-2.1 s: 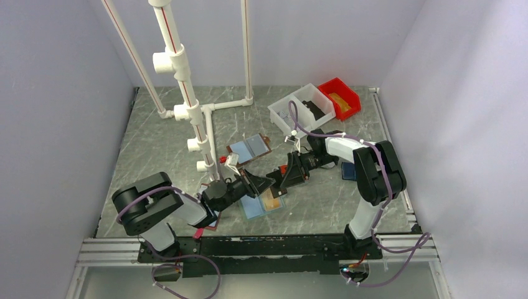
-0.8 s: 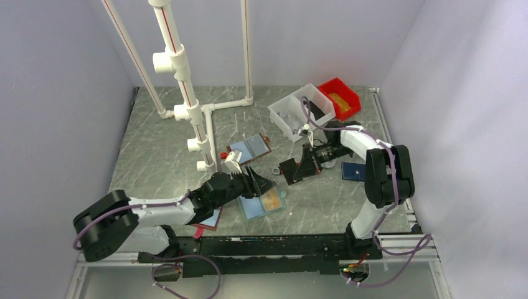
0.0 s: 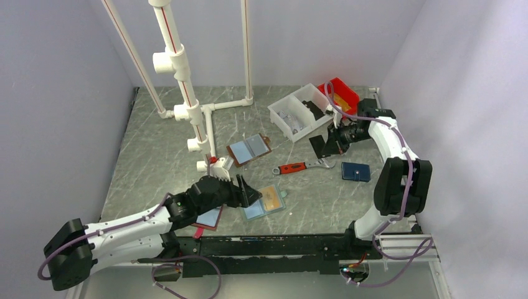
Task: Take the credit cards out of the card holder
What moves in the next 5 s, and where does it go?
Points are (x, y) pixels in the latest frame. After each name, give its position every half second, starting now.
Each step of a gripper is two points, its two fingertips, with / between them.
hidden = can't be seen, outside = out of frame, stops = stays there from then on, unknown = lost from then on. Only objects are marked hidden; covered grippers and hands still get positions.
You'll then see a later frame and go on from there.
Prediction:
black credit card: (319, 146) (327, 134) (329, 119) (329, 98) (319, 95) (315, 99) (314, 104) (314, 109) stops
robot's left gripper: (247, 192)/(261, 194) (243, 195)/(259, 199) (245, 197)/(260, 203) (246, 196)/(261, 202) (246, 195)/(261, 201) (247, 196)/(262, 201) (249, 198)/(263, 203) (249, 201)/(263, 203) stops
robot's right gripper: (322, 153)/(322, 153) (330, 141)/(330, 141) (331, 125)/(331, 125) (330, 104)/(330, 104) (319, 102)/(319, 102) (315, 107)/(316, 106) (309, 110)/(312, 108) (315, 120)/(319, 118) (313, 135)/(317, 132) (310, 149)/(314, 144) (307, 155)/(311, 147)

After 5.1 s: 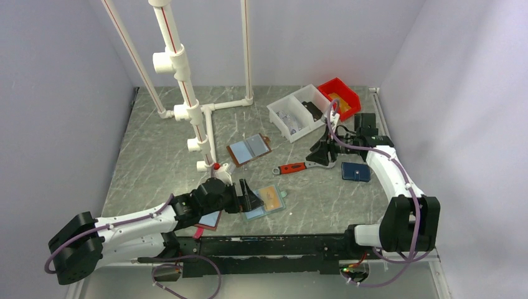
robot's left gripper: (247, 203)/(263, 202) (245, 205)/(261, 204) (244, 205)/(260, 203) (242, 207)/(258, 203) (242, 208)/(259, 204) (243, 207)/(259, 203) (249, 205)/(261, 201) (254, 204)/(262, 201) (254, 203)/(260, 201) (257, 201)/(263, 199) (258, 201)/(262, 199)
robot's right gripper: (306, 158)/(309, 150) (300, 166)/(302, 156) (294, 178)/(294, 167) (295, 181)/(295, 170) (296, 185)/(295, 173) (296, 190)/(295, 178) (290, 190)/(289, 184) (280, 197)/(280, 196) (278, 198)/(278, 198) (276, 198)/(276, 198) (274, 199)/(274, 198)

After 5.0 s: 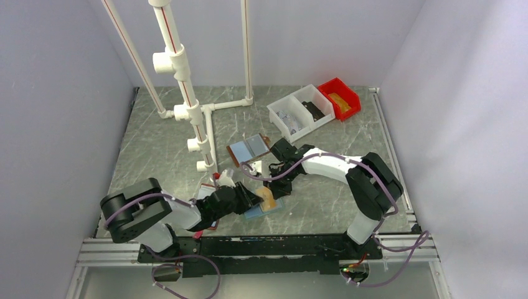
light green card holder with blue sleeves: (261, 202) (259, 202) (256, 203) (252, 203) (253, 205) (250, 203) stops
robot's left gripper: (258, 201)/(262, 199) (260, 200)/(260, 200) (255, 203)/(255, 203) (253, 203)/(253, 203) (255, 205)/(255, 205) (252, 203)/(252, 203) stops
robot's right gripper: (274, 198)/(274, 198) (273, 200)/(273, 199) (272, 201)/(272, 199) (272, 200)/(271, 194) (268, 196)/(268, 190) (267, 196)/(267, 193) (266, 198)/(266, 194) (271, 191)/(271, 184) (270, 194)/(270, 185) (269, 195)/(268, 188) (270, 196)/(269, 194)

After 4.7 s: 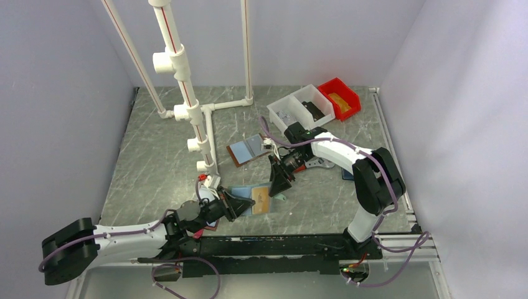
gold credit card: (261, 201) (261, 201) (261, 200) (261, 201) (261, 201) (258, 203) (255, 204) (251, 206) (248, 206) (249, 205) (253, 205)
light green card holder with blue sleeves: (252, 201) (252, 200) (252, 200) (252, 200) (252, 200) (253, 201) (254, 202) (256, 203) (259, 203) (265, 200) (268, 200)
robot's left gripper: (254, 201)/(254, 201) (253, 200)/(253, 200) (255, 201)/(255, 201) (254, 200)/(254, 200) (254, 201)/(254, 201) (250, 203)/(250, 203) (249, 204)/(249, 204) (245, 205)/(245, 205) (242, 207)/(242, 207) (242, 205)/(242, 205) (247, 204)/(247, 204)
robot's right gripper: (269, 195)/(268, 190) (270, 196)/(269, 194) (270, 196)/(269, 194) (269, 196)/(268, 194) (270, 196)/(269, 194) (269, 198)/(268, 196) (271, 198)/(270, 196) (273, 199)/(272, 197) (276, 200)/(276, 198) (281, 196)/(281, 193) (293, 181)/(294, 172)

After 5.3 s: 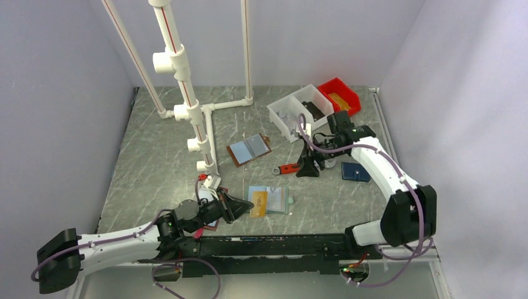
gold credit card: (259, 204) (265, 201) (273, 196) (276, 194) (278, 193) (280, 192) (290, 183) (302, 173) (313, 164) (327, 152) (342, 131)
robot's left gripper: (253, 204)/(253, 204) (259, 201)/(259, 201) (267, 196)/(267, 196) (269, 194)/(269, 194) (272, 194)/(272, 194) (267, 192)/(273, 197) (252, 192)/(265, 199) (258, 163)/(276, 176) (274, 156)/(288, 171) (270, 151)/(284, 168) (267, 149)/(282, 165)
robot's right gripper: (296, 175)/(297, 164) (298, 189)/(297, 166) (293, 188)/(290, 171) (285, 196)/(281, 184) (282, 192)/(282, 190) (284, 190)/(283, 190) (292, 183)/(292, 183) (303, 174)/(303, 174) (318, 164)/(318, 164) (331, 153)/(331, 153) (346, 133)/(346, 133)

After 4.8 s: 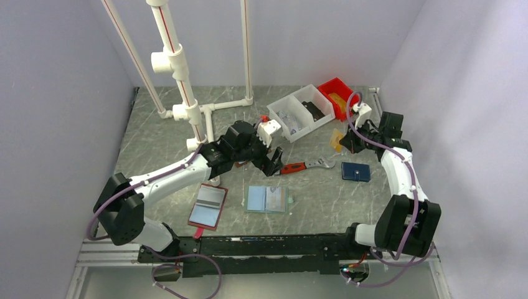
gold credit card: (337, 140) (354, 111) (357, 95) (351, 89) (343, 88) (334, 87) (335, 91) (336, 96) (338, 101) stops
robot's right gripper: (340, 141)/(340, 141) (357, 112)/(357, 112) (359, 95)/(359, 95) (353, 93)/(353, 93) (344, 89)/(344, 89) (335, 88)/(335, 88) (335, 90)/(335, 91) (334, 97)/(335, 98) (337, 98)/(341, 100) (341, 97)/(351, 99) (326, 137)/(342, 128)

